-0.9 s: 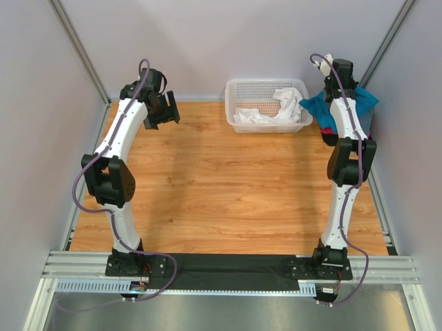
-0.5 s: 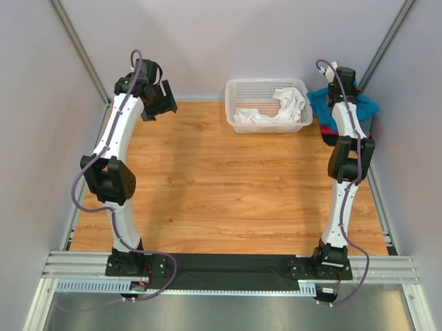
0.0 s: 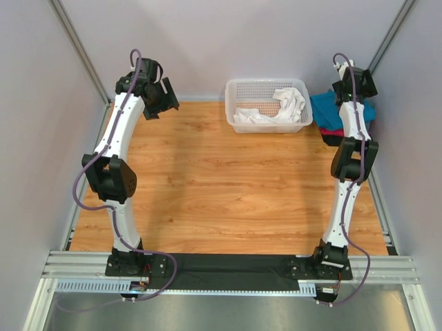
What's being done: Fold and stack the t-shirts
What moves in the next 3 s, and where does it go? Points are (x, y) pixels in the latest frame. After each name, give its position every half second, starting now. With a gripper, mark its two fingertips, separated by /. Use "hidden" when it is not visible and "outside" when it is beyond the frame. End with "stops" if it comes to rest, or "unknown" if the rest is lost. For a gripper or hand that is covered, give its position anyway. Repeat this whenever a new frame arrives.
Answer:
robot's left gripper: (160, 117)/(178, 108) (153, 118)/(172, 109) (150, 128)/(169, 119) (144, 116)/(164, 108) (138, 115)/(159, 110) (142, 140)/(162, 135) (136, 150)/(156, 144)
robot's right gripper: (355, 99)/(376, 91) (348, 65)/(365, 65) (335, 102)/(344, 103) (343, 78)/(368, 82) (348, 101)/(377, 111) (331, 141)/(351, 155) (329, 134)/(349, 148)

